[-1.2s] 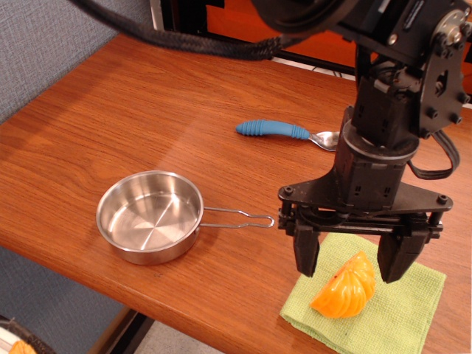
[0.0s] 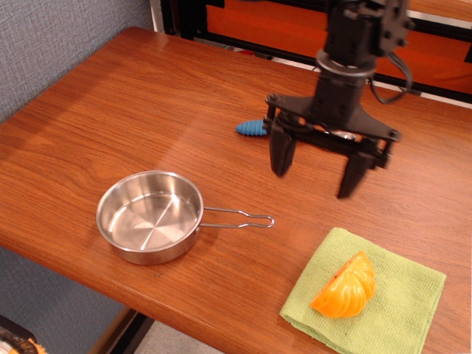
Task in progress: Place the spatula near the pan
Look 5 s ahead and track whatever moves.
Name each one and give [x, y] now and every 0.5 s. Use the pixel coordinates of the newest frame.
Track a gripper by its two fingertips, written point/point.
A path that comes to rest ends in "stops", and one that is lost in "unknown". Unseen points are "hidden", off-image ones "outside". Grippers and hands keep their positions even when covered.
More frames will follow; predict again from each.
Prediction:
blue-handled spoon: [295, 133] [295, 133] [295, 133] [295, 133] [293, 132] [290, 130] [288, 129] [242, 106] [196, 100] [160, 120] [130, 139]
black robot gripper: [280, 176]/[342, 198] [275, 131]/[307, 164] [271, 108]/[291, 140] [273, 107]/[288, 136] [274, 114]/[287, 139] [274, 121]/[286, 141] [274, 128]/[284, 142] [229, 107]/[245, 118] [185, 103]/[206, 111] [149, 124]/[174, 130] [118, 144]/[144, 149]

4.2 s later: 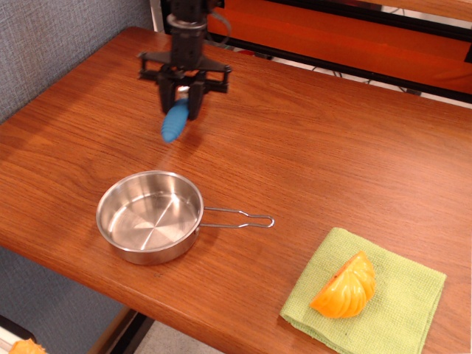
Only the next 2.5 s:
blue-handled spoon: [178, 109] [148, 128] [118, 146] [89, 164] [76, 170] [73, 171]
black robot gripper: [168, 113]/[192, 119] [137, 132]/[162, 138] [105, 152]/[132, 157] [74, 171]/[102, 175] [59, 176]/[90, 181] [43, 163]/[90, 170]

